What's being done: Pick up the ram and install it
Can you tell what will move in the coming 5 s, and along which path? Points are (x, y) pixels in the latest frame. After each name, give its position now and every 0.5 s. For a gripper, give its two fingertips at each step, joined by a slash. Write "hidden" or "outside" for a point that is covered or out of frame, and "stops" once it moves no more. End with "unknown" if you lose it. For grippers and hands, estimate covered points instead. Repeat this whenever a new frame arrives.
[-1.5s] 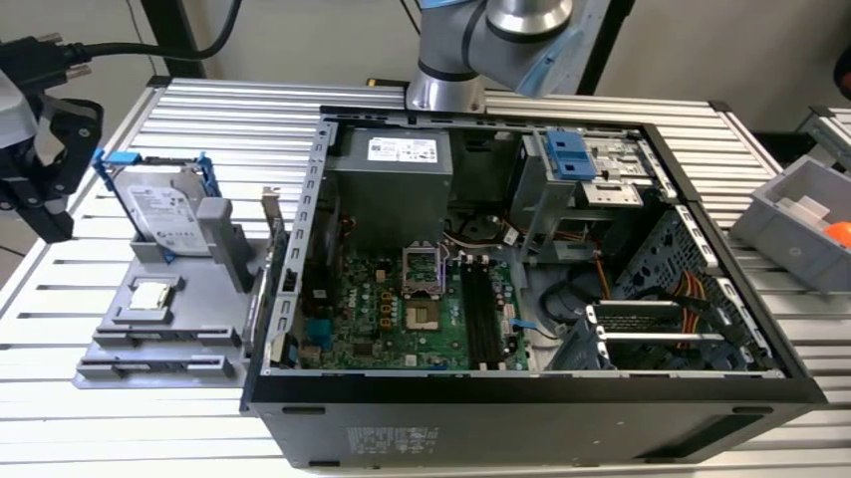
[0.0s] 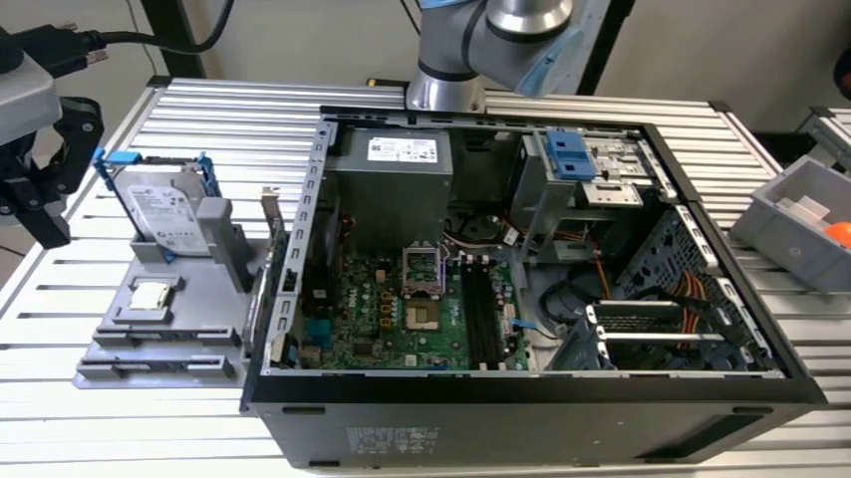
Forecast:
gripper: (57, 240)/(57, 240) (55, 243)/(55, 243) (54, 245)/(54, 245) (54, 247)/(54, 247) (53, 249)/(53, 249) (52, 252)/(52, 252) (52, 254)/(52, 254) (52, 256)/(52, 256) stops

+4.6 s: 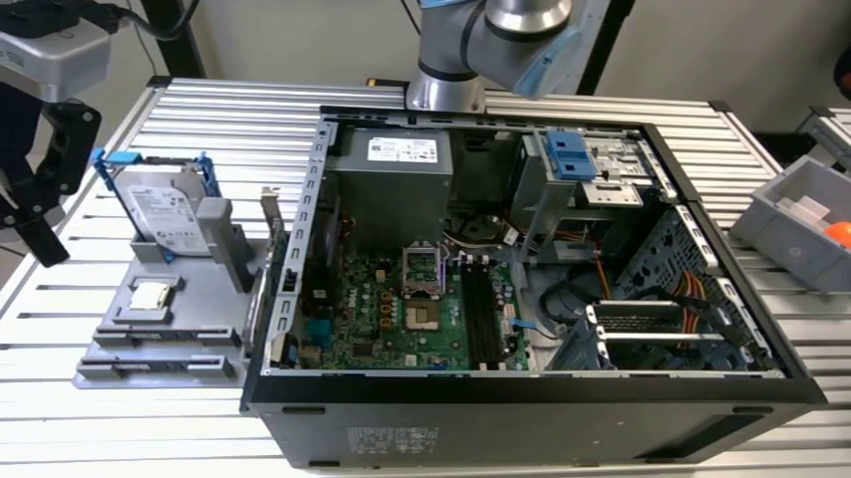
gripper: (51, 259)/(51, 259) (52, 261)/(52, 261) (52, 263)/(52, 263) (53, 264)/(53, 264) (57, 255)/(57, 255) (70, 235)/(70, 235) (74, 230)/(74, 230) stops

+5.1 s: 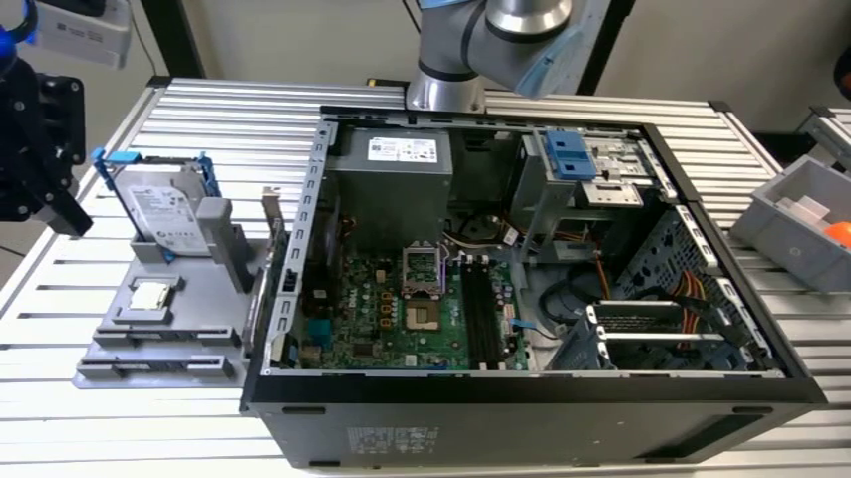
gripper: (74, 230)/(74, 230) (74, 230)/(74, 230) (74, 229)/(74, 229) (73, 229)/(73, 229) (78, 210)/(59, 243) (85, 176)/(36, 266) (84, 176)/(36, 266) (85, 178)/(38, 268) (89, 184)/(43, 273) (91, 190)/(46, 279) (95, 195)/(52, 284)

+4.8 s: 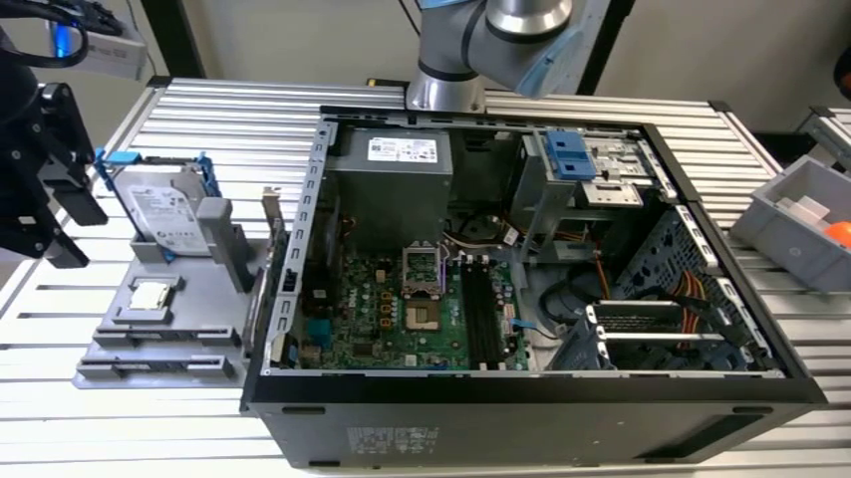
gripper: (94, 193)/(50, 282) (98, 198)/(55, 287) (101, 202)/(58, 291) (105, 207)/(62, 294) (109, 211)/(66, 299) (113, 216)/(70, 304) (117, 221)/(74, 308) (118, 226)/(77, 312) (121, 231)/(81, 317) (124, 236)/(85, 321) (126, 240)/(87, 325)

